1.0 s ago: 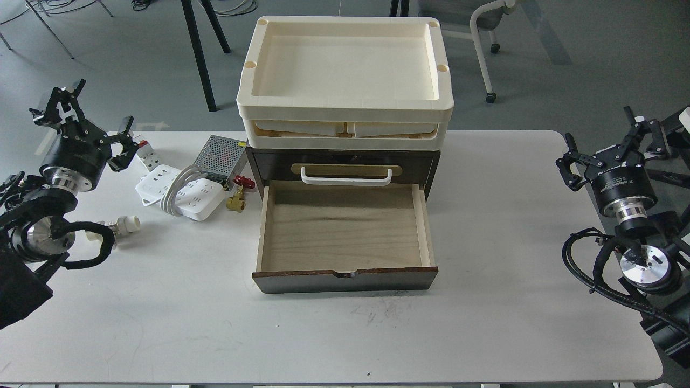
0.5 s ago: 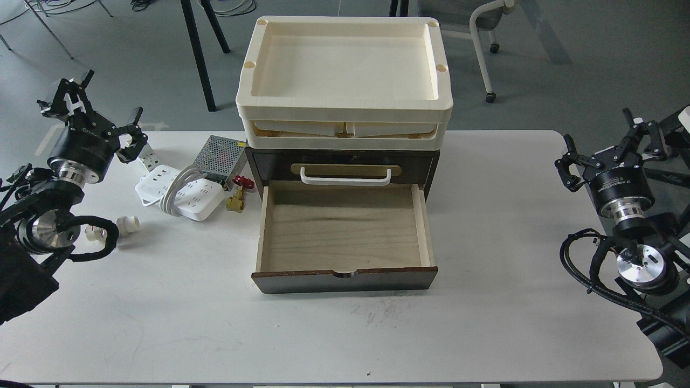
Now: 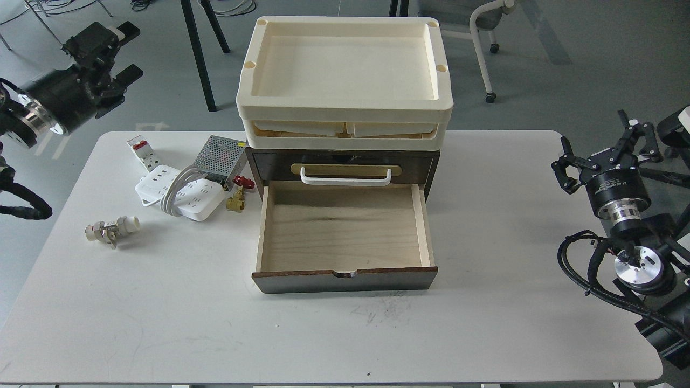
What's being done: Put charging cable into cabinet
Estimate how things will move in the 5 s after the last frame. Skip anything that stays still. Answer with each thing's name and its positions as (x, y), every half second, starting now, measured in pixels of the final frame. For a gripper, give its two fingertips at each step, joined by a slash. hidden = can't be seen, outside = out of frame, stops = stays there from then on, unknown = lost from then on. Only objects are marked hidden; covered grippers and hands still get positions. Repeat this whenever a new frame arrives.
white power strip with coiled cable: (180, 192) (180, 192) (180, 192) (179, 191) (169, 183) (123, 145) (144, 94) (252, 49) (371, 120) (337, 223) (320, 235)
robot's left gripper: (137, 44)/(140, 81) (194, 151)/(163, 140) (196, 188)/(174, 177) (184, 182)/(176, 179) (172, 174)/(168, 173) (114, 131)/(114, 131) (19, 34)/(19, 34) outside (378, 99)/(378, 99) (339, 222)/(338, 221) (320, 225)/(320, 223)

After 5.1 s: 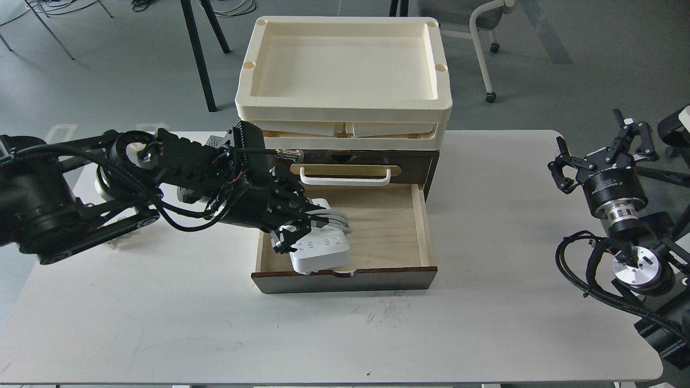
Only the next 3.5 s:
white power strip with coiled cable: (319, 235) (329, 231) (333, 229) (336, 227) (334, 232) stops
robot's left gripper: (320, 222)/(319, 221) (329, 218)/(328, 216) (334, 216)/(333, 214) (333, 211)/(332, 209) (336, 221)/(321, 194) (375, 196)/(353, 160) outside (74, 37)/(129, 69)

